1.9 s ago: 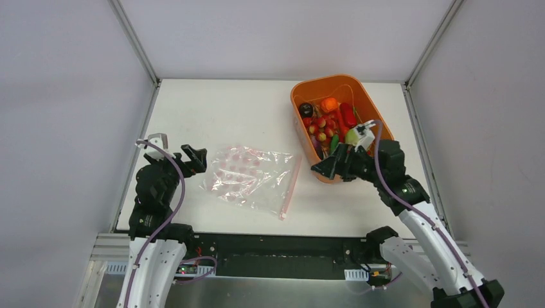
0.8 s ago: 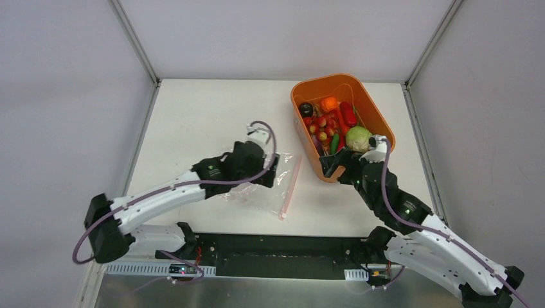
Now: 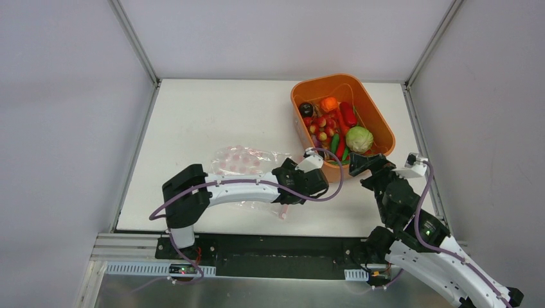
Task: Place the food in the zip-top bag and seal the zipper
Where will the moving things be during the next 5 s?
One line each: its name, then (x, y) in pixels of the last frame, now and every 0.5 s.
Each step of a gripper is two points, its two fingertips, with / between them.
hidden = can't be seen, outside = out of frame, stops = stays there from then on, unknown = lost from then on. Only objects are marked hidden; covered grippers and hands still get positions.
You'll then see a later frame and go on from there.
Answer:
clear zip-top bag with pink dots: (252, 179) (252, 179) (252, 179) (250, 177) (242, 173) (235, 168) stops
robot's left gripper: (282, 178)/(298, 189) (282, 181)/(295, 189) (282, 182)/(292, 187) (284, 186)/(287, 187) (274, 176)/(274, 176) (262, 171)/(262, 171) (259, 171)/(259, 171) (254, 168)/(256, 169) (250, 168)/(251, 168) (230, 157)/(230, 157) (233, 163)/(233, 163)
robot's right gripper: (352, 153)/(372, 164) (354, 154)/(373, 165) (352, 154)/(372, 165) (351, 155)/(371, 166) (341, 157)/(361, 166) (287, 169)/(301, 170) (268, 164)/(277, 165) (263, 163)/(263, 163) (264, 162)/(264, 162) (274, 166)/(274, 166) (273, 167)/(280, 167)

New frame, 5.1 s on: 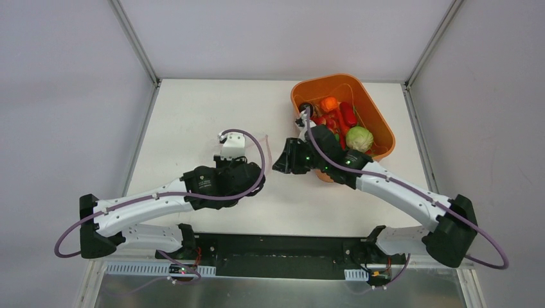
clear zip-top bag with pink dots: (234, 166) (231, 164) (231, 164) (230, 164) (230, 163) (230, 164) (233, 164) (240, 165) (244, 166) stops
pale green cabbage: (359, 140) hidden (359, 140) (358, 142) (353, 139) (336, 131) (311, 132) (288, 143) (282, 149) (280, 151) (278, 153)
robot's left gripper: (233, 163)/(233, 163) (240, 164)/(240, 164) (242, 163)/(242, 163) (242, 162)/(242, 162) (242, 162)/(242, 162) (243, 163)/(243, 163) (250, 164)/(250, 164) (257, 164)/(257, 164) (259, 160)/(259, 160) (263, 159)/(263, 159) (264, 158)/(264, 158)
robot's right gripper: (273, 167)/(280, 167) (312, 122)/(336, 127) (347, 123)/(370, 133) (351, 132)/(373, 139) (354, 133)/(361, 136) (339, 125)/(347, 129) (315, 124)/(319, 127) (290, 135)/(293, 138) (282, 143)/(286, 146) (279, 142)/(285, 143) (273, 146)/(288, 146)

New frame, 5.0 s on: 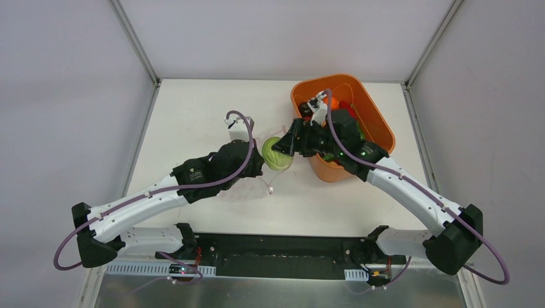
pale green cabbage: (278, 153) (228, 173) (226, 173) hidden hidden hidden hidden (225, 173) stops
robot's left gripper: (263, 158)/(263, 158) (258, 156)/(258, 156) (255, 155)/(255, 155) (252, 157)/(253, 157) (247, 158)/(254, 159) (252, 159)/(254, 160) (250, 160)/(250, 160) (251, 154)/(251, 154) (250, 157)/(250, 157) stops
robot's right gripper: (273, 147)/(288, 146) (279, 142)/(295, 141) (282, 156)/(292, 156) (281, 162)/(281, 162) (280, 161)/(280, 161) (280, 160)/(280, 160) (278, 154)/(283, 154) (305, 116)/(324, 119) (319, 139)/(338, 145) (310, 133)/(331, 137) (314, 116)/(331, 120)

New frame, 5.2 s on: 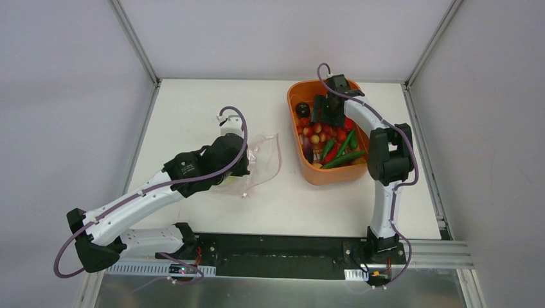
bunch of red-yellow fruit: (318, 133) (321, 132) (324, 132) (323, 131) (322, 128) (321, 129) (323, 129) (333, 124) (331, 121) (310, 129) (290, 141)
robot's left gripper: (248, 160)/(248, 160) (247, 160)/(247, 160) (248, 160)/(248, 160) (248, 161)/(248, 161) (249, 161)/(249, 161) (249, 161)/(249, 161) (249, 161)/(249, 161) (250, 160)/(250, 160) (255, 162)/(255, 162) (260, 157)/(260, 157) (267, 156)/(267, 156)
robot's right gripper: (313, 124)/(330, 126) (322, 127)/(330, 129) (329, 122)/(337, 124) (323, 116)/(340, 120) (320, 113)/(333, 117) (319, 112)/(330, 115) (321, 115)/(322, 115) (335, 104)/(336, 104) (340, 100)/(341, 100) (316, 107)/(316, 107) (286, 118)/(286, 118)

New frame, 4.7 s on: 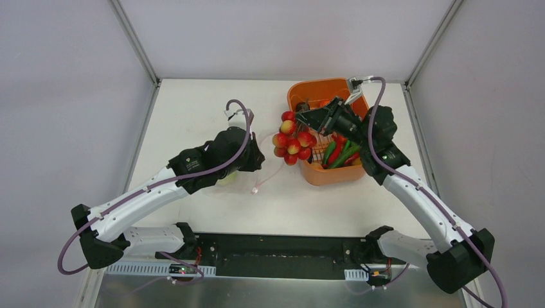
clear zip-top bag with pink dots: (245, 164) (245, 164) (244, 164) (243, 163) (243, 163) (242, 165) (242, 165) (242, 166) (246, 161) (249, 162) (258, 168)
pale green cabbage: (225, 175) (226, 176) (227, 177) (227, 178) (226, 178) (226, 179) (226, 180) (225, 179) (227, 176) (230, 176) (256, 192)
bunch of red-yellow fruit: (294, 140) (287, 142) (280, 144) (276, 150) (275, 156) (273, 160) (273, 163) (273, 155) (271, 147) (269, 152) (260, 167)
robot's left gripper: (264, 156)/(264, 156) (265, 154)/(265, 154) (261, 150)/(261, 150) (259, 149)/(259, 149) (257, 146)/(257, 146) (257, 148)/(257, 148) (256, 148)/(256, 148) (259, 151)/(259, 151) (261, 149)/(261, 149) (264, 148)/(264, 148) (253, 143)/(253, 143)
robot's right gripper: (296, 114)/(297, 114) (280, 122)/(281, 122) (284, 121)/(285, 121) (278, 134)/(279, 133) (278, 141)/(278, 140) (270, 148)/(271, 147) (269, 153)/(269, 152) (268, 139)/(269, 138) (271, 123)/(272, 123) (266, 132)/(267, 132) (247, 134)/(259, 124)

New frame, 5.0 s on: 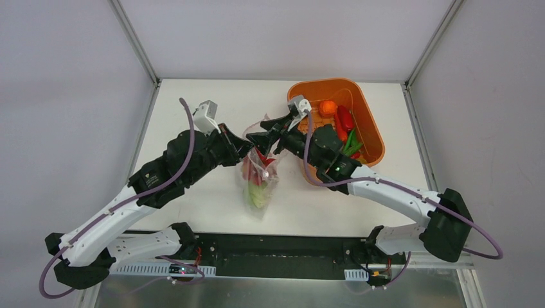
clear zip-top bag with pink dots: (259, 168) (254, 166) (255, 165) (241, 151) (238, 154) (243, 158) (251, 162) (254, 164) stops
pale green cabbage: (258, 193) (256, 197) (256, 197) (242, 175) (224, 183) (227, 182) stops
bunch of red-yellow fruit: (259, 168) (252, 170) (254, 169) (239, 154) (231, 161) (236, 164) (245, 168) (249, 171) stops
robot's left gripper: (253, 143)/(253, 143) (243, 143)/(243, 143) (242, 144)/(242, 144) (215, 138)/(215, 138) (227, 141)/(227, 141) (237, 140)/(237, 140) (253, 142)/(253, 142) (256, 146)/(256, 146) stops
robot's right gripper: (247, 134)/(259, 124) (266, 129)/(282, 116) (270, 139)/(270, 139) (255, 127)/(255, 127) (257, 132)/(259, 132) (278, 119)/(292, 116) (316, 99)/(336, 104) (323, 101)/(343, 107) (321, 107)/(337, 110) (319, 109)/(332, 112) (309, 117)/(317, 116)

